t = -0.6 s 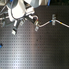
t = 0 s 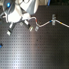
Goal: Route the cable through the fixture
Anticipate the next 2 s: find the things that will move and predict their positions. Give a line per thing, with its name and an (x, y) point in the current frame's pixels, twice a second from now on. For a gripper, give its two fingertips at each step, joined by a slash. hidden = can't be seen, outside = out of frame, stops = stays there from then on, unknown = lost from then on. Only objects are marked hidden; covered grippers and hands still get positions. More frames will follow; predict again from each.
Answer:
robot's right gripper: (22, 20)/(22, 20) (21, 21)/(22, 21) (21, 19)/(22, 19) (21, 18)/(22, 18) (21, 16)/(21, 16)

